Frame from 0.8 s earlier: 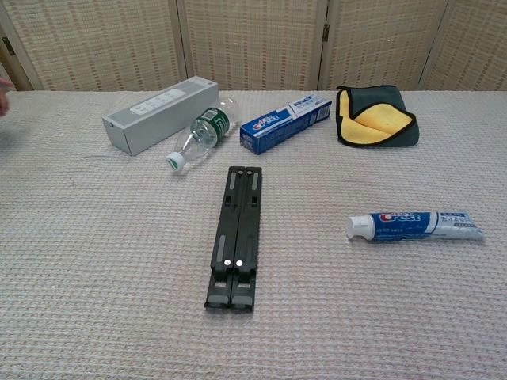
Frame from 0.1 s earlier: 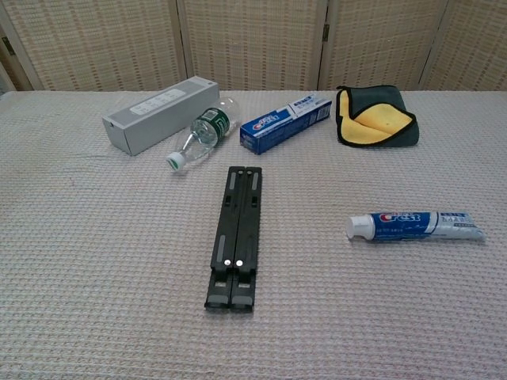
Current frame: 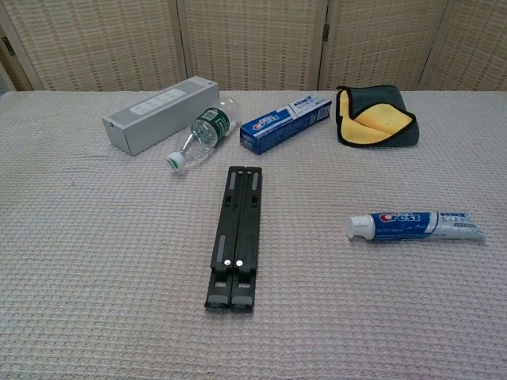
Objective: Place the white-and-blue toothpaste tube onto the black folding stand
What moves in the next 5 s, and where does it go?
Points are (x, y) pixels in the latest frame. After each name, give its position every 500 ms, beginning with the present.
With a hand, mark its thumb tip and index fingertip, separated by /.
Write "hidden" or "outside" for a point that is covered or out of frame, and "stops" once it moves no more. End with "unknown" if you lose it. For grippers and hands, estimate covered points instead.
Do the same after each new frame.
white-and-blue toothpaste tube: (415, 226) (415, 226) (415, 226) (411, 225) (406, 222) (343, 175) (259, 138) (188, 130) (158, 126) (152, 127) (154, 129)
right robot hand: outside (467, 244)/(422, 184) (429, 242)/(402, 205) (411, 236)/(393, 213) (398, 231)/(385, 211) (336, 183)/(320, 162) (254, 146)/(235, 123) (184, 136)/(169, 112) (153, 133)/(142, 108) (146, 133)/(137, 108) (148, 136)/(138, 110)
left robot hand: outside outside outside outside outside outside (1, 118)/(6, 27) (37, 116)/(35, 28) (61, 123)/(57, 35) (67, 126)/(60, 43) (64, 125)/(55, 42)

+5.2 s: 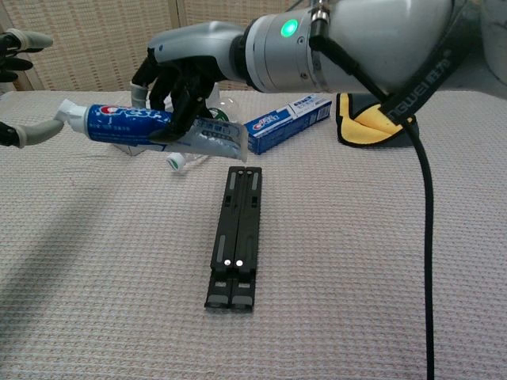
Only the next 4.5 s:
white-and-blue toothpaste tube: (154, 130) (155, 131) (158, 132) (158, 137) (155, 142) (156, 143) (235, 143) (334, 192) (341, 218) (338, 217)
right robot hand: (149, 138)/(139, 111) (150, 138)/(139, 112) (152, 139)/(143, 114) (153, 145)/(143, 119) (151, 150)/(140, 123) (151, 150)/(140, 124) (230, 151)/(215, 126) (332, 181)/(306, 165) (408, 153)/(363, 138) (493, 117)/(438, 89)
left robot hand: (63, 123)/(52, 41) (61, 121)/(50, 41) (55, 120)/(44, 38) (51, 111)/(39, 28) (52, 107)/(42, 21) (58, 108)/(52, 21) (36, 113)/(32, 30) outside outside outside

